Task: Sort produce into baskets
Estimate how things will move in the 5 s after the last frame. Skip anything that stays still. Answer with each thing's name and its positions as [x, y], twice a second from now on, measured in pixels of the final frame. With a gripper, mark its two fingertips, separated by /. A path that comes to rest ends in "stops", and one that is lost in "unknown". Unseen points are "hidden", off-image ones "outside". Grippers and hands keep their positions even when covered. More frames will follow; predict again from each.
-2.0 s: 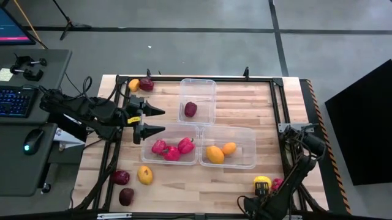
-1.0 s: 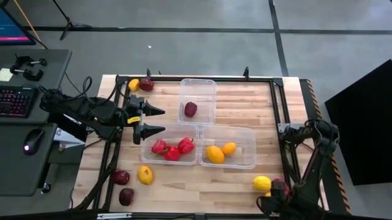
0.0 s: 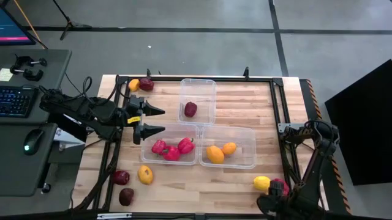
yellow bell pepper: hidden hidden hidden hidden hidden hidden [271, 201] [271, 202] [271, 201] [271, 201] [239, 170]
robot's left gripper: [165, 113]/[165, 128] [165, 112]/[165, 128] [165, 112]/[165, 128] [165, 112]/[165, 128] [165, 112]/[165, 128] [165, 113]/[165, 128] [165, 113]/[165, 128] [165, 113]/[165, 128] [165, 113]/[165, 128] [165, 113]/[165, 128] [151, 99]/[149, 115]
robot's right gripper: [268, 216]/[268, 200] [270, 215]/[271, 199] [273, 210]/[273, 194] [274, 209]/[275, 194] [277, 204]/[278, 194] [276, 200]/[277, 194] [274, 199]/[276, 193] [277, 206]/[278, 201] [274, 204]/[275, 198] [275, 200]/[275, 200] [249, 176]/[249, 176]

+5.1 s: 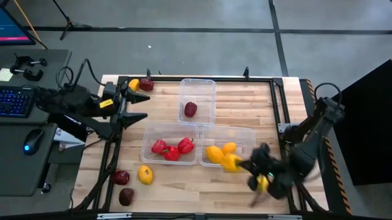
yellow bell pepper: [232, 163] [222, 149] [223, 146] stops
yellow lemon: [262, 183] [262, 183] [262, 183] [262, 183] [262, 183] [262, 184] [258, 185] [247, 181] [232, 164] [232, 163] [229, 156]
small orange fruit: [228, 149] hidden hidden [237, 144] stops
robot's left gripper: [151, 98]/[148, 114] [155, 104]/[153, 120] [155, 103]/[153, 119] [157, 104]/[155, 120] [159, 106]/[158, 122] [160, 106]/[159, 122] [159, 103]/[160, 119] [157, 96]/[161, 113] [157, 97]/[160, 114] [157, 97]/[160, 114] [180, 115]/[183, 130]
robot's right gripper: [239, 163]/[239, 163] [223, 147]/[225, 144] [240, 165]/[244, 154] [263, 201]/[265, 188] [261, 191]/[263, 180] [258, 189]/[260, 178] [259, 190]/[260, 182] [242, 181]/[244, 172] [232, 169]/[235, 160] [231, 167]/[234, 157] [228, 161]/[232, 152]

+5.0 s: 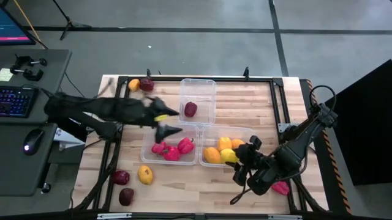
yellow lemon: [229, 156] [232, 147] [234, 148] [249, 162] [265, 173] [267, 172] [266, 173] stops
robot's left gripper: [180, 115]/[183, 130] [209, 129]/[205, 145] [207, 123]/[203, 138] [181, 99]/[182, 113] [170, 96]/[172, 108] [172, 96]/[172, 108] [171, 94]/[173, 106] [171, 92]/[173, 104] [163, 90]/[165, 105] [166, 92]/[166, 108] [174, 87]/[179, 98]
robot's right gripper: [228, 161]/[232, 152] [230, 150]/[235, 142] [231, 149]/[236, 141] [251, 178]/[255, 169] [263, 177]/[269, 171] [266, 175]/[271, 169] [265, 176]/[271, 169] [265, 173]/[274, 164] [256, 135]/[259, 135] [248, 134]/[253, 136] [250, 144]/[259, 143]

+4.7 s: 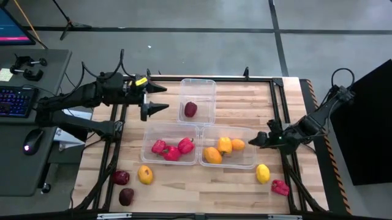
yellow bell pepper: [224, 145] [224, 145] [223, 141] [223, 137] [222, 133] [221, 135] [222, 131] [231, 112] [236, 105] [234, 106] [236, 98]
clear plastic container: [228, 147] [228, 147] [228, 144] [228, 142] [228, 139] [224, 138] [224, 133] [229, 113] [231, 108] [232, 106] [236, 95]
clear plastic container: [170, 144] [170, 144] [169, 144] [168, 144] [167, 144] [164, 144] [161, 144] stops
clear plastic container: [197, 101] [197, 101] [197, 101] [197, 101] [197, 101] [197, 101] [197, 100] [195, 96] [192, 92] [185, 89] [182, 89]
yellow-orange mango: [213, 155] [213, 155] [212, 152] [211, 149] [211, 146] [208, 148] [208, 141] [216, 117] [221, 112] [222, 112] [228, 104]
small orange fruit: [237, 144] [237, 144] [237, 141] [237, 137] [238, 133] [236, 138] [236, 132] [245, 109] [249, 100] hidden hidden
dark purple fruit: [190, 109] [190, 109] hidden hidden hidden [190, 109] [190, 107] [190, 104] [187, 100] [183, 97] [181, 96]
red bell pepper: [159, 147] [159, 147] [158, 147] [157, 147] [156, 147] [153, 147] [150, 147] stops
red bell pepper: [171, 153] [171, 153] [170, 154] [169, 154] [168, 154] [166, 154] [162, 154] stops
red bell pepper: [186, 145] [186, 145] [184, 145] [183, 145] [182, 145] [180, 145] stops
robot's left gripper: [167, 90]/[169, 105] [184, 87]/[189, 99] [196, 90]/[200, 102] [198, 99]/[199, 114] [215, 109]/[210, 128] [228, 123]/[217, 134] [226, 120]/[216, 132] [218, 96]/[216, 117] [190, 89]/[191, 110] [187, 96]/[191, 114] [186, 96]/[189, 115]
robot's right gripper: [249, 143]/[258, 145] [250, 142]/[260, 141] [249, 143]/[254, 143] [248, 143]/[249, 143] [251, 129]/[251, 129] [245, 130]/[245, 130] [243, 125]/[243, 125] [255, 102]/[255, 102] [253, 93]/[254, 93] [248, 97]/[248, 97] [243, 103]/[243, 103]

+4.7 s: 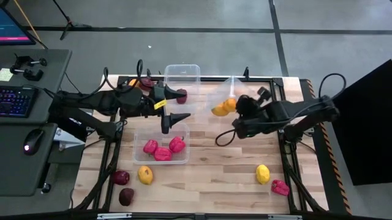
yellow bell pepper: [232, 105] [239, 93] [247, 81] [240, 103] [185, 205] [164, 193] [166, 189] stops
clear plastic container: [232, 102] [238, 90] [245, 78] [243, 85] [239, 111] [239, 120] [230, 133] [226, 132] [222, 131] stops
yellow-orange mango: [221, 109] [232, 100] [243, 90] [233, 123] [235, 126] [231, 137] [221, 151] [209, 136] stops
small orange fruit: hidden hidden [258, 62] [243, 91] [236, 117] [231, 132] hidden [214, 148] stops
robot's left gripper: [186, 96]/[190, 114] [185, 96]/[189, 114] [184, 91]/[189, 109] [183, 90]/[189, 107] [183, 91]/[189, 108] [159, 99]/[160, 117] [159, 111]/[157, 130] [158, 106]/[159, 124] [158, 99]/[160, 118] [168, 105]/[171, 122] [173, 169]/[168, 188]
robot's right gripper: [241, 100]/[241, 100] [249, 105]/[249, 105] [255, 79]/[255, 79] [253, 84]/[253, 84] [251, 100]/[251, 100] [255, 103]/[255, 103] [244, 117]/[244, 117] [240, 120]/[242, 119] [240, 110]/[243, 108] [241, 101]/[243, 98] [248, 114]/[250, 110]

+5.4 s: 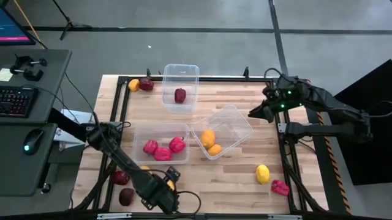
yellow bell pepper: [166, 189] [166, 176] [166, 162] [165, 150] [163, 140] stops
robot's left gripper: [172, 180]/[161, 194] [171, 186]/[158, 197] [167, 185]/[159, 197] [158, 121]/[163, 133] [156, 136]/[162, 146] [158, 131]/[165, 144] [160, 131]/[167, 145] [159, 131]/[168, 143] stops
robot's right gripper: [248, 116]/[249, 113] [245, 112]/[247, 111] [244, 112]/[245, 111] [244, 113]/[245, 110] [244, 114]/[245, 111] [244, 114]/[245, 111] [251, 133]/[251, 131] [265, 168]/[270, 164] [263, 179]/[268, 176] [262, 182]/[269, 179] [259, 181]/[270, 176]

